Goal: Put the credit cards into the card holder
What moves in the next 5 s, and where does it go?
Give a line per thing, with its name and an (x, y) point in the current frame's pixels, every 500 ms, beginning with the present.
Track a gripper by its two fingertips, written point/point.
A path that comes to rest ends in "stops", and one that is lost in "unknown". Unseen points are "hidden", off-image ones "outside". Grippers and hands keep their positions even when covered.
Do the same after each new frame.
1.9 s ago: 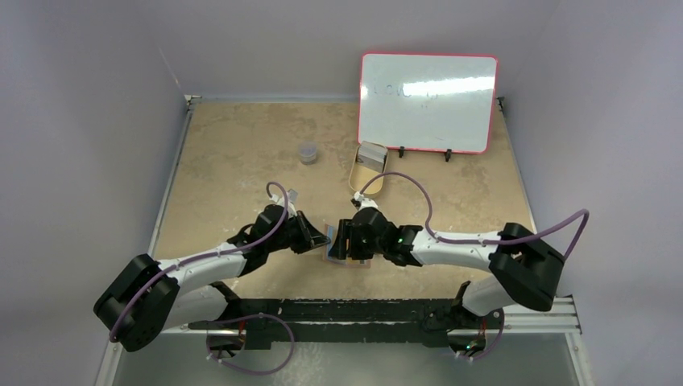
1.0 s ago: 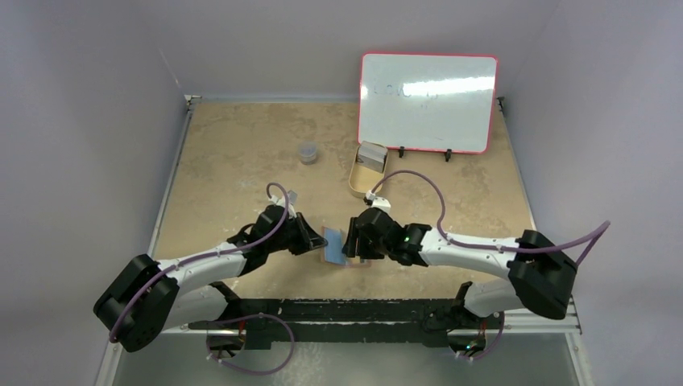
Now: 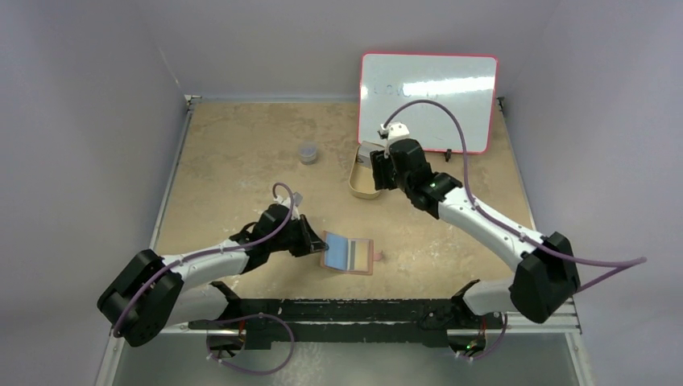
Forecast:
silver credit card: (371, 158) hidden hidden hidden hidden hidden hidden (366, 167) (360, 191) (350, 225) (350, 238)
robot's right gripper: (376, 174)/(392, 169) (368, 159)/(379, 146) (369, 165)/(377, 152) (376, 160)/(382, 151) (377, 158)/(382, 150) (379, 156)/(381, 153) (380, 155)/(380, 155) (376, 151)/(376, 151) (366, 195)/(366, 195) (354, 231)/(354, 231) (356, 242)/(356, 242)

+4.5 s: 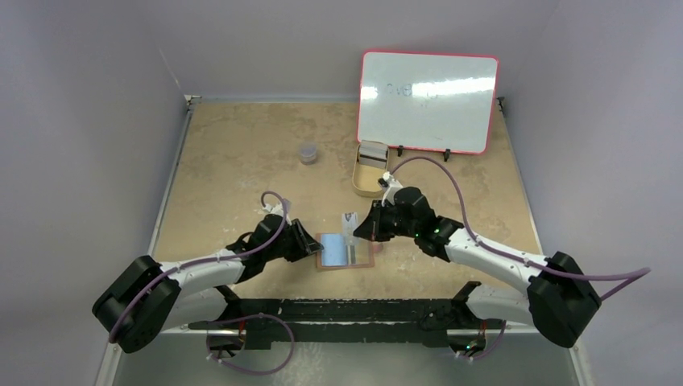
silver credit card: (349, 227) (350, 239) (351, 244) (351, 246) (351, 247) (348, 248) (348, 249) (347, 250) (344, 251) (340, 253) (338, 254)
robot's right gripper: (354, 232)/(354, 232) (356, 242)/(356, 242) (356, 245)/(356, 245) (355, 247)/(355, 247) (355, 249)/(355, 249) (353, 252)/(353, 252) (352, 251)/(353, 252) (356, 247)/(361, 248) (347, 246)/(353, 247) (342, 250)/(348, 250) (360, 239)/(370, 240)

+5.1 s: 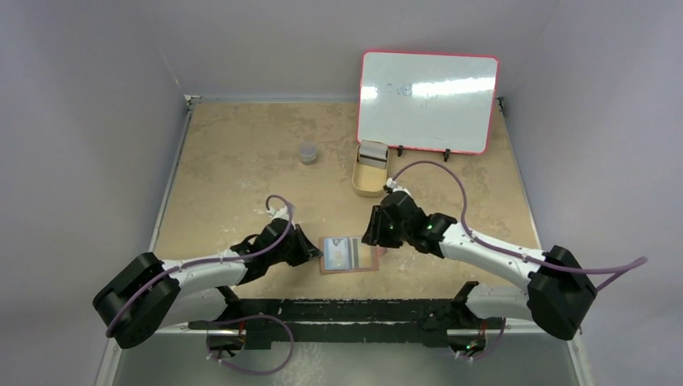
robot's left gripper: (320, 252)/(321, 252) (320, 249)/(320, 249) (317, 246)/(318, 246) (311, 247)/(312, 247) (311, 247)/(312, 247) (323, 242)/(326, 241) (337, 243)/(341, 241) (346, 242)/(352, 240) (347, 239)/(353, 237) stops
robot's right gripper: (363, 239)/(374, 240) (372, 244)/(384, 245) (374, 231)/(385, 232) (371, 241)/(378, 241) (374, 243)/(374, 243) (370, 244)/(370, 244) stops

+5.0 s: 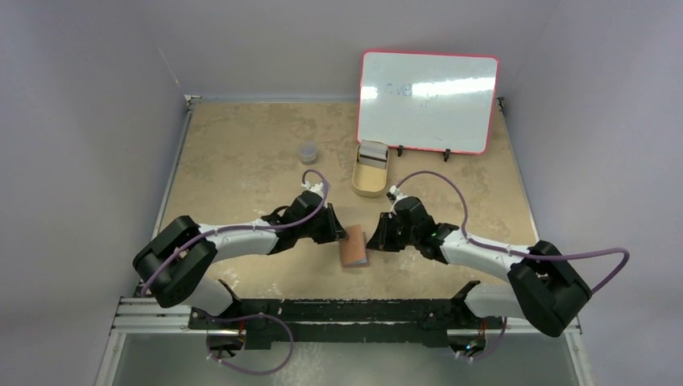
robot's left gripper: (346, 236)/(348, 236) (351, 240)/(352, 239) (355, 243)/(357, 242) (354, 241)/(357, 241) (355, 242)/(357, 241) (355, 242)/(357, 241) (350, 242)/(352, 242) (341, 240)/(346, 239) (334, 245)/(342, 243) (337, 245)/(341, 244) (339, 243)/(343, 242)

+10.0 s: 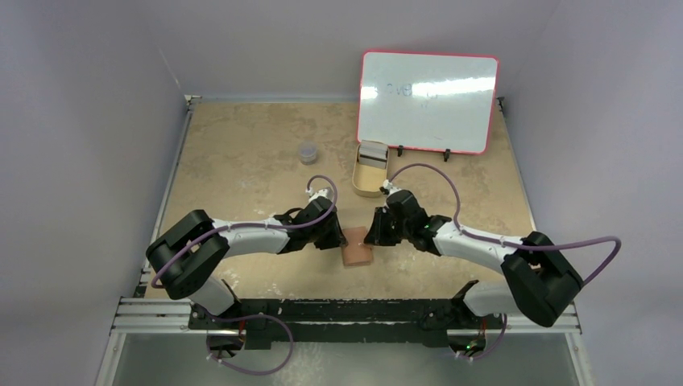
robot's left gripper: (343, 243)/(346, 242) (343, 243)/(346, 242) (343, 243)/(346, 242) (343, 243)/(346, 242) (344, 242)/(347, 242) (345, 242)/(347, 242) (344, 241)/(348, 240) (345, 240)/(349, 239) (348, 237)/(351, 236) (346, 233)/(349, 232) (331, 225)/(334, 224)

